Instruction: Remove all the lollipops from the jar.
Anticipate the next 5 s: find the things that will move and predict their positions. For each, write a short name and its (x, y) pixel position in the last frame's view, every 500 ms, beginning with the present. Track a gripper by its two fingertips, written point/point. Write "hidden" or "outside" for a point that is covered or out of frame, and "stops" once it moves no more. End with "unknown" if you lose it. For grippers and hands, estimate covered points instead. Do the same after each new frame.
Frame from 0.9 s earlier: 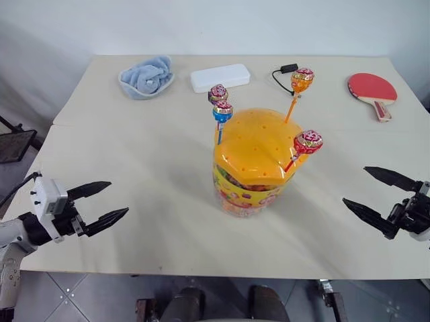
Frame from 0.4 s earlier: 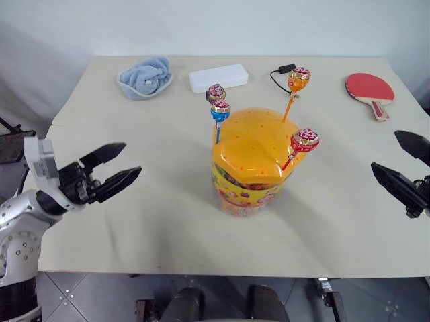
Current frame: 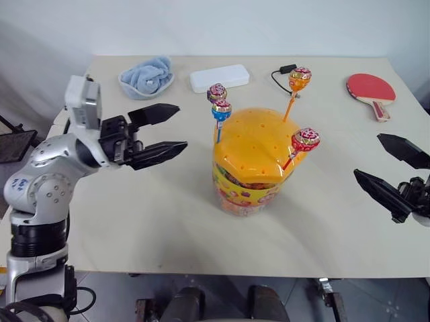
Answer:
purple lollipop: (217, 101) (220, 101) (224, 93) (174, 129) (123, 165) (94, 191) (95, 191) hidden (87, 195) (87, 196) (90, 194)
blue lollipop: (221, 117) (224, 116) (220, 110) (217, 110) (214, 110) (206, 111) (207, 111) (204, 111) (163, 87) (115, 118) (110, 171)
red lollipop: (302, 144) (306, 144) (297, 142) (293, 141) (290, 141) (282, 140) (282, 139) (278, 138) (273, 139) (275, 141) (279, 141)
orange lollipop: (297, 87) (300, 87) (303, 88) (299, 88) (295, 87) (288, 87) (288, 87) (283, 85) (276, 85) (274, 86) (278, 86)
left gripper: (180, 109)/(188, 144) (214, 99)/(218, 117) (230, 105)/(232, 109) (180, 137)/(183, 140) (131, 168)/(133, 170) (82, 183)/(101, 190) (165, 126)/(168, 156) (207, 119)/(205, 145) (172, 101)/(173, 108) (113, 127)/(120, 133) (88, 172)/(102, 183)
right gripper: (377, 135)/(354, 170) (374, 144)/(351, 177) (378, 133)/(351, 172) (360, 134)/(338, 175) (342, 135)/(326, 179) (347, 134)/(331, 178) (363, 145)/(352, 190) (350, 143)/(342, 198) (344, 127)/(340, 186) (339, 127)/(336, 181) (336, 134)/(334, 180)

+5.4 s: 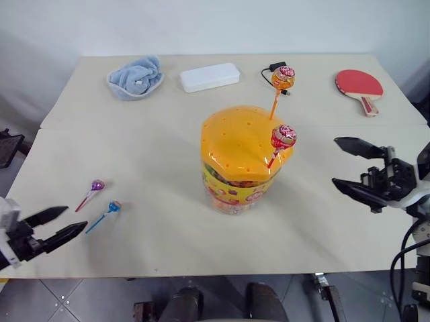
purple lollipop: (92, 193) (93, 193) (85, 197) (84, 198) (83, 199) (82, 200) (83, 199) (82, 200) (82, 199) hidden (79, 204)
blue lollipop: (107, 213) (117, 214) (114, 223) (116, 226) (116, 226) (113, 228) (114, 227) (114, 227) (115, 227) (111, 230) (110, 231)
red lollipop: (282, 142) (281, 142) (270, 140) (303, 114) (336, 137) (335, 178) (336, 177) (335, 176) (336, 177) (333, 174) (331, 173)
orange lollipop: (281, 87) (282, 87) (273, 87) (271, 86) (269, 83) (265, 81) (267, 82) (268, 83) (308, 53) (353, 104) (365, 154)
left gripper: (69, 207)/(88, 223) (100, 143)/(114, 176) (138, 143)/(146, 178) (157, 137)/(161, 174) (169, 137)/(171, 177) (170, 137)/(173, 178) (159, 128)/(166, 167) (152, 127)/(160, 164) (155, 133)/(163, 170) (171, 145)/(175, 185) (167, 152)/(174, 190)
right gripper: (334, 140)/(332, 179) (350, 125)/(337, 159) (289, 129)/(277, 161) (288, 122)/(283, 137) (325, 148)/(324, 152) (327, 164)/(324, 172) (300, 120)/(296, 141) (266, 100)/(263, 117) (279, 65)/(277, 72) (338, 112)/(336, 116) (368, 159)/(356, 171)

